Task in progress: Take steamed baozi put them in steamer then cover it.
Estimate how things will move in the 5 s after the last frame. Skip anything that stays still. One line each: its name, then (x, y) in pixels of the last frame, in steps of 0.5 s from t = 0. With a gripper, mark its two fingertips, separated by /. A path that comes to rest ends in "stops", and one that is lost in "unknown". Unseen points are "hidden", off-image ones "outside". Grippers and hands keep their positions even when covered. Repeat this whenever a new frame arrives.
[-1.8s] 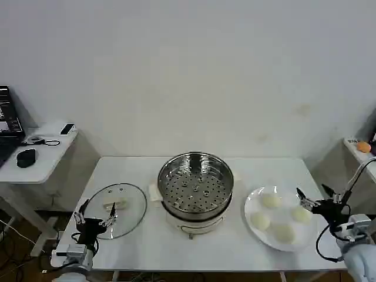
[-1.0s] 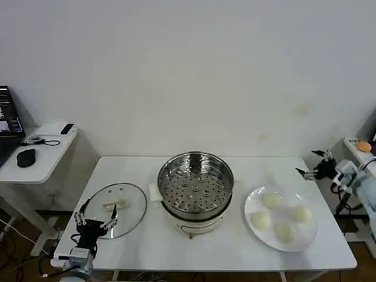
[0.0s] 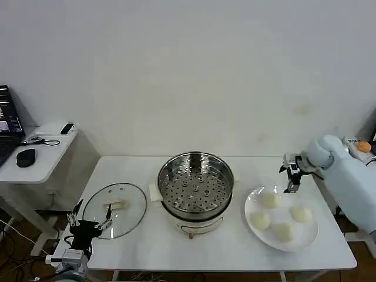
white baozi: (271, 200) (271, 200) (271, 200) (271, 200) (270, 200) (271, 195) (260, 172) (233, 148) (209, 147) (199, 156) (195, 163)
robot's left gripper: (86, 198)/(110, 202) (83, 200)/(108, 204) (84, 203)/(108, 207) (85, 205)/(109, 208) (85, 205)/(109, 208) (85, 205)/(110, 208) (89, 205)/(113, 209) (84, 206)/(109, 209) (81, 208)/(106, 211) (78, 211)/(103, 214) (71, 213)/(97, 215)
robot's right gripper: (281, 194)/(277, 177) (277, 206)/(273, 189) (274, 210)/(270, 193) (271, 209)/(269, 193) (270, 208)/(268, 194) (271, 204)/(270, 191) (261, 181)/(259, 167) (231, 154)/(226, 140) (213, 155)/(200, 144) (206, 163)/(191, 156) (202, 177)/(188, 171)

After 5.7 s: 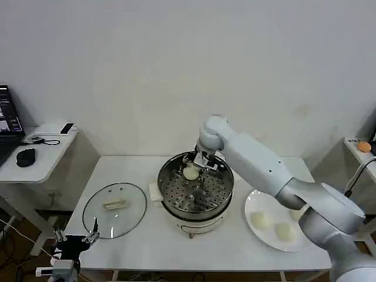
robot's left gripper: (72, 214)/(97, 216) (72, 215)/(97, 217) (73, 216)/(98, 218) (78, 213)/(102, 216) (83, 214)/(107, 217) (86, 215)/(110, 219) (85, 217)/(108, 220) stops
robot's right gripper: (198, 178)/(184, 172) (198, 176)/(182, 168) (202, 162)/(185, 152) (225, 153)/(216, 134) (260, 172)/(256, 152) (267, 202)/(263, 183) (262, 219)/(257, 201) (263, 228)/(258, 210) (262, 231)/(257, 213) (260, 232)/(255, 214) (258, 228)/(255, 214)

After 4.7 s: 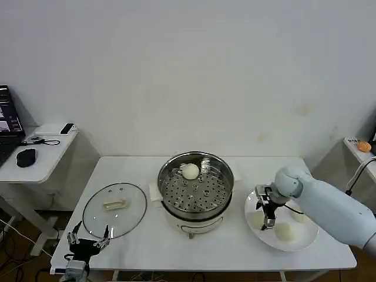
white baozi: (259, 220) (264, 211) (269, 203) (252, 170) (216, 160) (187, 177) (177, 186) (174, 188) stops
robot's left gripper: (85, 219)/(108, 223) (86, 218)/(108, 222) (88, 214)/(111, 218) (88, 211)/(111, 215) (89, 210)/(113, 214) (89, 209)/(113, 213) (91, 210)/(115, 214) (92, 211)/(115, 215) (93, 210)/(116, 214) (95, 209)/(118, 214) (99, 210)/(122, 215)
robot's right gripper: (258, 230)/(254, 214) (259, 227)/(256, 212) (267, 213)/(264, 199) (251, 177)/(248, 161) (212, 169)/(209, 154) (187, 190)/(183, 175) (174, 199)/(170, 184) (172, 200)/(168, 182) (177, 195)/(173, 177) (210, 183)/(205, 165) (258, 189)/(253, 170)

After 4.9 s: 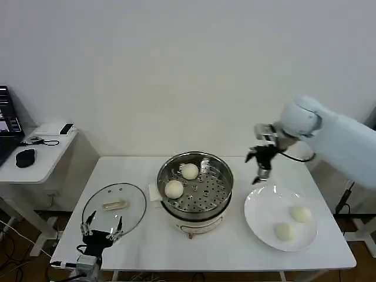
white baozi: (284, 232) (284, 232) (284, 232) (284, 232) (284, 232) (284, 232) (284, 231) (285, 225) (275, 197) (242, 162) (208, 160)
robot's left gripper: (99, 210)/(122, 214) (100, 212)/(123, 217) (99, 213)/(121, 218) (98, 213)/(120, 218) (98, 215)/(120, 220) (99, 215)/(121, 220) (99, 215)/(122, 219) (100, 214)/(122, 218) (100, 212)/(122, 217) (95, 212)/(118, 216) (91, 214)/(114, 218)
robot's right gripper: (249, 185)/(244, 166) (282, 213)/(275, 193) (293, 230)/(285, 211) (293, 239)/(284, 220) (290, 241)/(282, 222) (287, 244)/(279, 225) (286, 243)/(280, 228) (286, 238)/(280, 224) (280, 211)/(275, 196) (242, 165)/(237, 150) (207, 168)/(197, 156)

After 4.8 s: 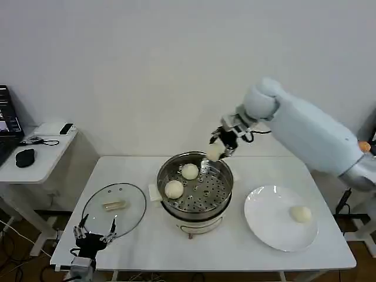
white baozi: (215, 152) (197, 173) (193, 193) (193, 201) (191, 202) stops
robot's right gripper: (216, 162)/(208, 149) (203, 181)/(190, 172) (199, 201)/(185, 194) (200, 207)/(184, 202) (198, 209)/(182, 205) (199, 206)/(179, 201) (205, 191)/(186, 184) (243, 176)/(233, 158) (278, 191)/(272, 173) (290, 211)/(285, 194) (296, 220)/(291, 202)

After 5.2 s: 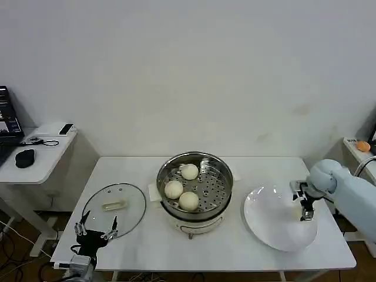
white baozi: (301, 214) (301, 214) (301, 214) (299, 212) (300, 209) (283, 190) (247, 171) (220, 172) (213, 179) (212, 181) (211, 181)
robot's right gripper: (298, 221)/(292, 204) (300, 223)/(294, 205) (300, 223)/(294, 205) (300, 222)/(295, 208) (300, 219)/(296, 204) (287, 202)/(284, 187) (243, 176)/(241, 161) (218, 182)/(215, 167) (210, 191)/(208, 177) (208, 187)/(206, 173) (209, 191)/(207, 175)

